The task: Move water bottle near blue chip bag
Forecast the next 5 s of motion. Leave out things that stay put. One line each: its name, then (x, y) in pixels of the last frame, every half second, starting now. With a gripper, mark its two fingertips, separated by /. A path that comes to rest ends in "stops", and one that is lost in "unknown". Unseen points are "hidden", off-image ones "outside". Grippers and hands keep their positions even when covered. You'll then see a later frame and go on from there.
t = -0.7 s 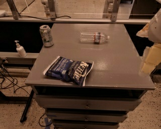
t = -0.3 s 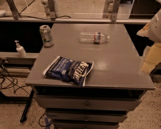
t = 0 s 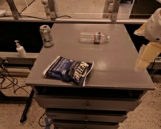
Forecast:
robot gripper with yellow fingers: (137, 70)/(135, 33) (129, 58)/(129, 27) (121, 48)/(124, 20) (113, 40)/(117, 16) (103, 40)/(109, 18) (100, 41)/(106, 21) (96, 42)/(103, 24) (95, 41)/(98, 31) (95, 41)/(97, 34) (96, 42)/(98, 34) (98, 42)/(99, 34)

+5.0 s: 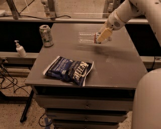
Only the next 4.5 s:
clear plastic water bottle: (95, 38) (97, 46) (100, 53) (102, 55) (103, 55) (103, 56) stops
robot gripper with yellow fingers: (98, 42)/(99, 34) (101, 49)/(101, 41) (104, 56)/(103, 48) (106, 60)/(106, 50) (107, 60)/(107, 50) (110, 62)/(110, 46) (113, 64)/(112, 43) (120, 63)/(120, 38) (137, 56)/(138, 41) (149, 50)/(148, 48)

